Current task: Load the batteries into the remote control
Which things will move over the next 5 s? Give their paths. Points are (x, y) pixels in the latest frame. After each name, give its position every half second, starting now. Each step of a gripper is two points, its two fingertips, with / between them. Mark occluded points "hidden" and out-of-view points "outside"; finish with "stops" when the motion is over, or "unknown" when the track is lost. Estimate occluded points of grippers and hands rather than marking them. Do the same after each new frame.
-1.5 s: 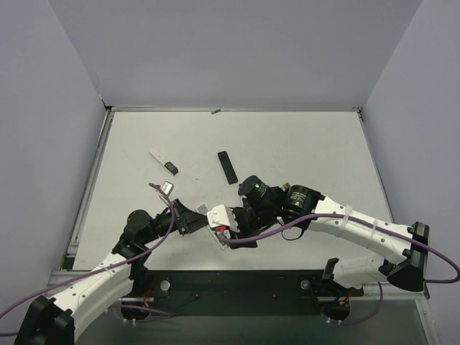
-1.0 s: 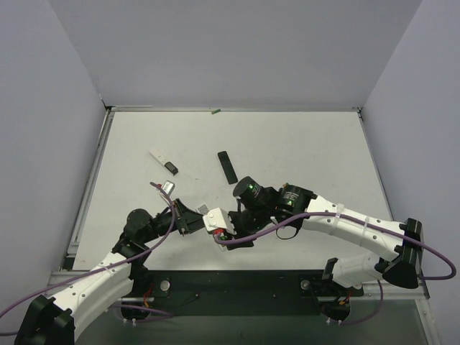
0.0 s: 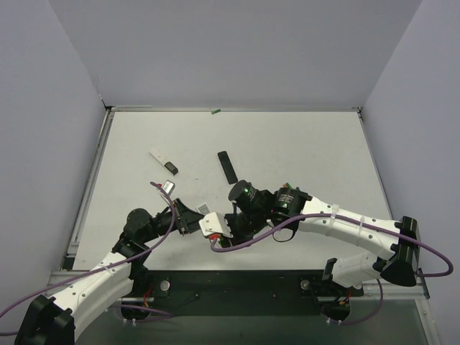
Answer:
white remote control: (214, 227) (214, 227) (214, 227) (213, 226) (211, 226) (211, 226) (211, 224) (211, 216) (210, 213) (210, 212) (205, 215)
green battery: (224, 239) hidden hidden hidden hidden (220, 237) (219, 235) (219, 226) (218, 222) (217, 222) (214, 224)
robot's left gripper: (213, 220)/(213, 219) (213, 220)/(213, 219) (213, 220)/(213, 219) (211, 219)/(212, 217) (209, 219)/(210, 217) (209, 220)/(210, 218) (209, 218)/(211, 217) (208, 208)/(210, 208) (208, 205)/(209, 205) (208, 203)/(209, 203) (202, 208)/(204, 208)
robot's right gripper: (225, 248)/(221, 237) (224, 246)/(220, 236) (223, 244)/(221, 236) (223, 241)/(221, 235) (222, 239)/(221, 234) (213, 231)/(213, 229) (221, 229)/(227, 211) (222, 225)/(233, 215) (221, 223)/(226, 219) (222, 223)/(225, 221) (242, 207)/(259, 199)

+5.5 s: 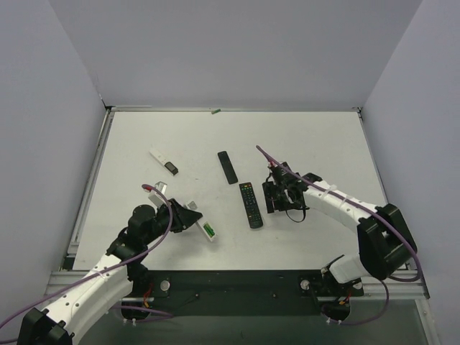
white remote control: (202, 221) (202, 221) (202, 221) (204, 220) (204, 220) (206, 220) (208, 219) (209, 216) (208, 212) stops
green battery: (209, 230) (209, 230) (209, 230) (211, 229) (212, 229) (214, 228) (216, 228) (217, 225) (217, 219) stops
robot's left gripper: (197, 215)/(201, 214) (197, 214)/(201, 213) (198, 214)/(201, 213) (199, 214)/(202, 213) (200, 213)/(203, 212) (200, 213)/(203, 213) (204, 215)/(206, 214) (205, 208)/(207, 207) (205, 203)/(206, 202) stops
robot's right gripper: (270, 210)/(285, 207) (254, 209)/(269, 203) (256, 211)/(271, 206) (267, 212)/(277, 209) (265, 224)/(273, 221) (264, 222)/(271, 220) (269, 220)/(274, 218) (247, 211)/(252, 207) (226, 222)/(230, 218) stops

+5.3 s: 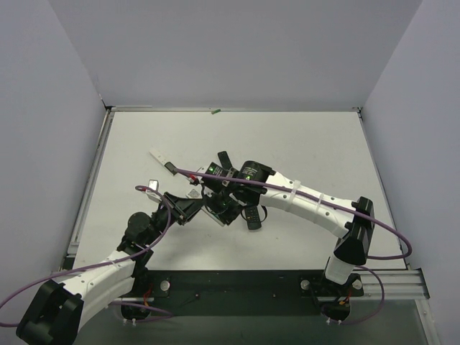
white battery cover: hidden hidden hidden hidden hidden (231, 225) (244, 242) (255, 253) (257, 254) (255, 252) (248, 247)
robot's left gripper: (205, 201)/(205, 199) (206, 202)/(206, 200) (206, 202)/(206, 200) (206, 202)/(206, 200) (206, 202)/(206, 200) (206, 202)/(206, 200) (206, 202)/(206, 200) (201, 203)/(203, 201) (199, 209)/(201, 207) stops
robot's right gripper: (224, 221)/(228, 216) (222, 222)/(226, 217) (223, 222)/(227, 217) (222, 222)/(227, 217) (222, 222)/(227, 216) (222, 223)/(227, 216) (222, 223)/(227, 216) (236, 226)/(244, 217) (264, 252)/(274, 242) (263, 256)/(275, 248) (250, 239)/(261, 232)

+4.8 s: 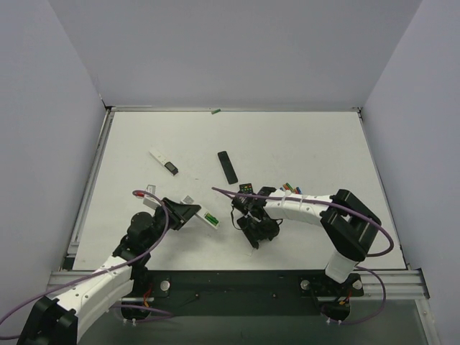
white remote control: (201, 213) (199, 211) (198, 211) (198, 212) (199, 213) (211, 221) (204, 234) (206, 239) stops
white battery cover: (253, 248) (243, 246) stops
black remote with coloured buttons: (250, 206) (244, 198) stops
green battery: (211, 219) (209, 218) (208, 217) (208, 218) hidden hidden hidden hidden (217, 239) stops
robot's left gripper: (197, 207)/(199, 205) (195, 206)/(196, 204) (193, 206)/(195, 204) (193, 206)/(195, 204) (193, 208)/(195, 205) (168, 213)/(181, 202) (143, 206)/(161, 198) (129, 203)/(149, 198) stops
robot's right gripper: (257, 247)/(268, 239) (241, 231)/(252, 224) (230, 236)/(246, 225) (210, 228)/(225, 213) (211, 228)/(217, 221) (226, 232)/(231, 225) (221, 244)/(224, 236) (223, 248)/(227, 236) (229, 244)/(240, 232) (236, 251)/(248, 243) (239, 249)/(248, 244)

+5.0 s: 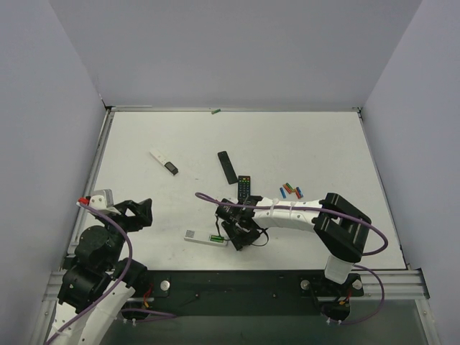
robot's right gripper: (240, 249)/(248, 244) (243, 247)/(247, 243) (230, 235)/(233, 230) (224, 240)/(225, 234) (221, 239)/(222, 234) stops

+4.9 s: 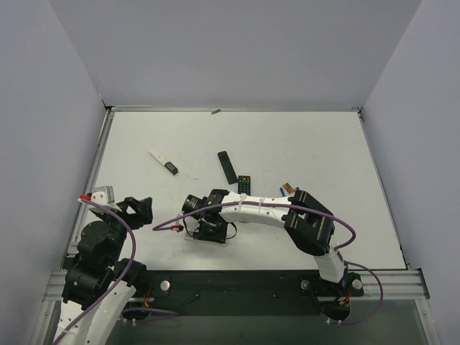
white remote control: (206, 238) (206, 238) (206, 238) (206, 238) (207, 238) (207, 238) (207, 238) (207, 238) (207, 238) (214, 238) (226, 239)
white battery cover: hidden hidden hidden hidden hidden (219, 239) (219, 239) (219, 239) (219, 239) (226, 240) (238, 240)
robot's left gripper: (127, 201)/(150, 197) (128, 201)/(150, 197) (128, 201)/(150, 197) (128, 201)/(150, 197) (155, 203)/(175, 202) (178, 224)/(198, 225) (186, 235)/(206, 236) (191, 233)/(212, 236) (176, 231)/(198, 228) (187, 236)/(206, 233) (198, 240)/(216, 240)
robot's right gripper: (220, 242)/(221, 235) (220, 244)/(221, 237) (220, 244)/(221, 236) (219, 244)/(220, 232) (231, 225)/(251, 210) (226, 226)/(247, 221) (224, 233)/(242, 229) (227, 231)/(237, 229) (226, 228)/(235, 229) (229, 229)/(239, 230) (238, 228)/(248, 228)

